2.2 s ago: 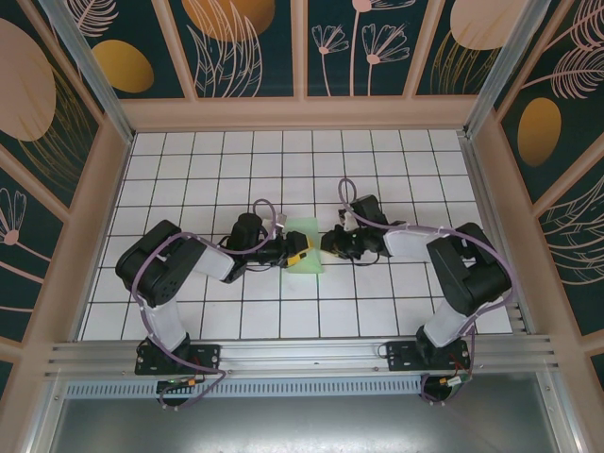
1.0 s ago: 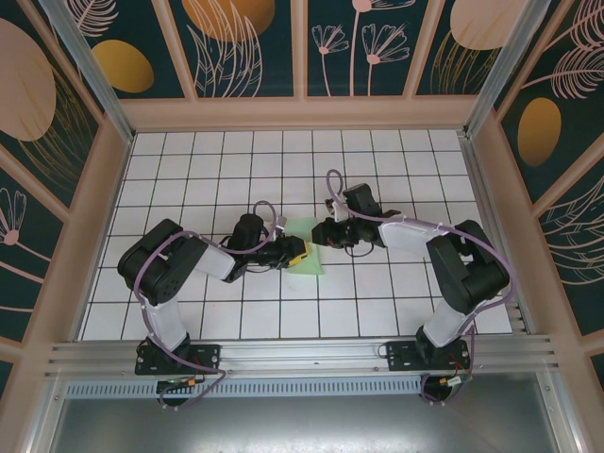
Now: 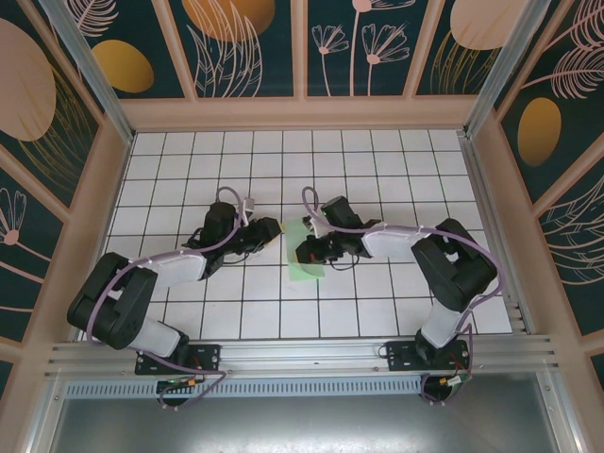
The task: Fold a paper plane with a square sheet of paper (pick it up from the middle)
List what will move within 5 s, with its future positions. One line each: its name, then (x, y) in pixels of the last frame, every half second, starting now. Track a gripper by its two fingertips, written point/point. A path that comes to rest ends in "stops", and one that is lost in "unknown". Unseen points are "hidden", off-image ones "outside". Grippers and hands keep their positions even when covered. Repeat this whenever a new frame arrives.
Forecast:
robot's left gripper: (278, 233)/(283, 228) (267, 239)/(273, 234) (285, 254)/(290, 251) (303, 250)/(306, 247) (307, 252)/(310, 250) (308, 251)/(311, 250) (308, 252)/(310, 251) (308, 257)/(310, 255) stops
robot's right gripper: (296, 259)/(296, 259) (292, 257)/(292, 257) (309, 250)/(309, 250) (312, 246)/(312, 246) stops

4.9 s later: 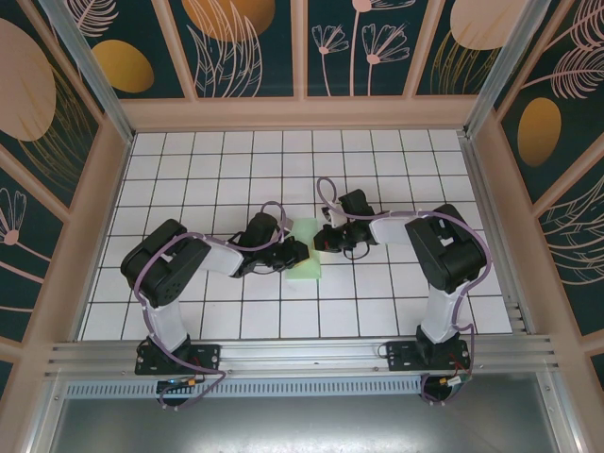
robot's right gripper: (314, 247)/(314, 247) (314, 246)/(314, 246) (314, 246)/(315, 246) (314, 246)/(315, 246) (316, 245)/(318, 245) (318, 241)/(320, 241) (319, 248)/(322, 248) (316, 258)/(317, 258) (315, 267)/(315, 267) stops

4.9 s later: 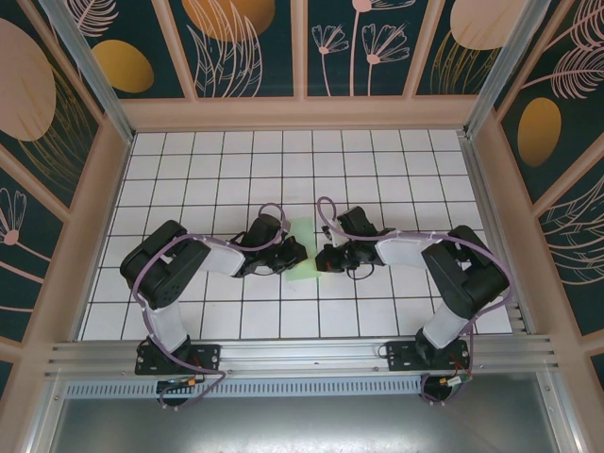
robot's left gripper: (306, 257)/(307, 257) (305, 257)/(307, 257) (304, 256)/(306, 255) (309, 259)/(311, 258) (307, 263)/(308, 262) (306, 263)/(307, 262) (306, 263)/(307, 262) (297, 258)/(298, 258) (293, 243)/(294, 243) (303, 256)/(304, 256) (285, 249)/(286, 248)
robot's right gripper: (316, 267)/(316, 267) (317, 271)/(318, 271) (317, 271)/(318, 271) (317, 271)/(317, 271) (317, 271)/(317, 271) (319, 255)/(320, 255) (315, 268)/(316, 268) stops

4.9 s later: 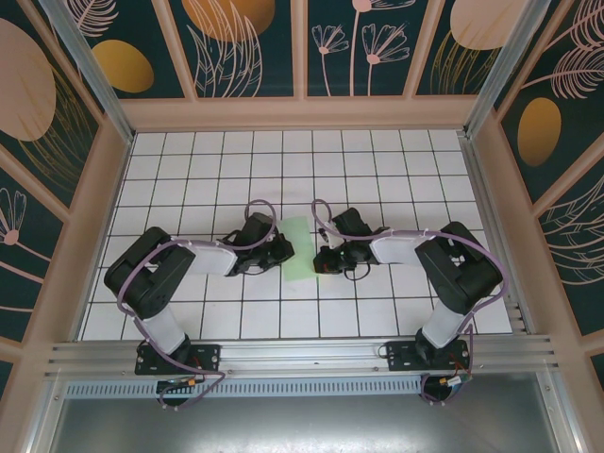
light green folded paper: (297, 248) (286, 243) (286, 243) (286, 243) (286, 243) (286, 243) (287, 243) (287, 242) (287, 239) stops
robot's left gripper: (290, 252)/(291, 251) (263, 232)/(265, 231) (282, 243)/(283, 243) (285, 246)/(286, 246) (284, 246)/(285, 246) (284, 245)/(287, 243) (268, 233)/(282, 223) (266, 243)/(281, 230) (277, 244)/(285, 237) (280, 249)/(287, 242) (286, 239)/(289, 237)
robot's right gripper: (315, 270)/(316, 270) (296, 267)/(296, 267) (289, 260)/(290, 260) (289, 261)/(289, 261) (293, 267)/(293, 266) (311, 251)/(312, 251) (299, 239)/(306, 241) (296, 242)/(301, 243) (301, 240)/(301, 240) (302, 239)/(302, 239) (303, 235)/(305, 236)

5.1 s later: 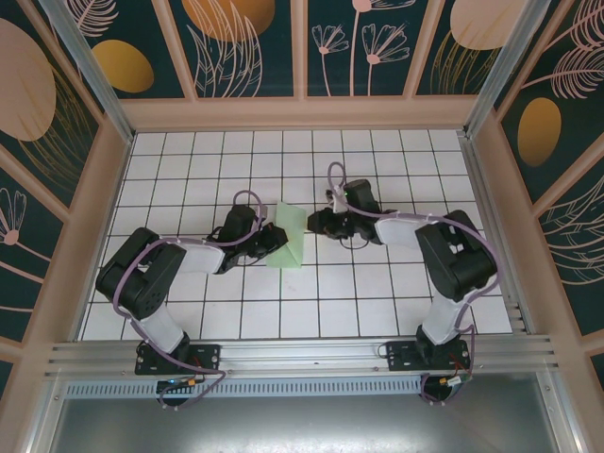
light green folded paper: (287, 235) (275, 209) (239, 217) (242, 229) (259, 227) (261, 230) (263, 232) (283, 235) (295, 236) stops
robot's left gripper: (287, 239)/(288, 238) (273, 211)/(275, 210) (240, 212)/(242, 212) (258, 236)/(262, 236) (286, 220)/(314, 222) (225, 219)/(254, 206) (196, 240)/(220, 219) (216, 238)/(236, 221) (267, 244)/(272, 240) (283, 257)/(284, 257) (282, 261)/(283, 261)
robot's right gripper: (306, 226)/(312, 229) (322, 193)/(346, 200) (340, 196)/(367, 206) (355, 195)/(380, 209) (354, 200)/(377, 214) (299, 211)/(308, 213) (247, 236)/(249, 236) (268, 244)/(270, 244) (286, 239)/(286, 240) (288, 240)/(288, 240) (291, 243)/(292, 243)

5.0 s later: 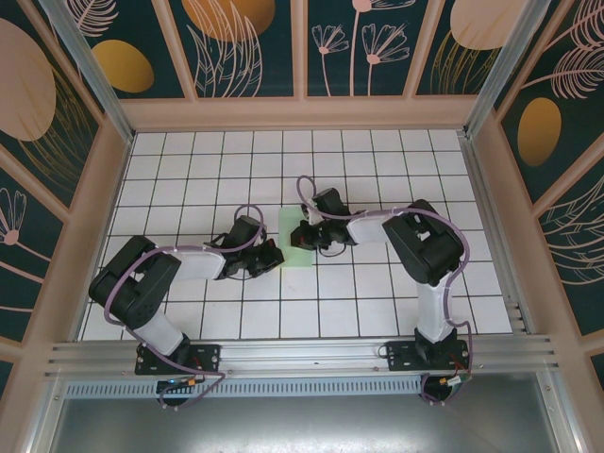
light green folded paper: (295, 237) (295, 238) (295, 239) (294, 239) (288, 246) stops
robot's left gripper: (282, 261)/(283, 261) (283, 261)/(285, 260) (291, 227)/(295, 226) (287, 236)/(288, 236) (281, 244)/(283, 243) (276, 249)/(279, 248) (273, 252)/(274, 252) stops
robot's right gripper: (291, 243)/(292, 243) (313, 217)/(316, 218) (321, 231)/(331, 237) (311, 244)/(320, 250) (309, 250)/(319, 255) (307, 257)/(318, 262) (302, 265)/(314, 270) (298, 265)/(309, 270) (292, 262)/(303, 267) (295, 247)/(306, 251) (292, 250)/(303, 254)

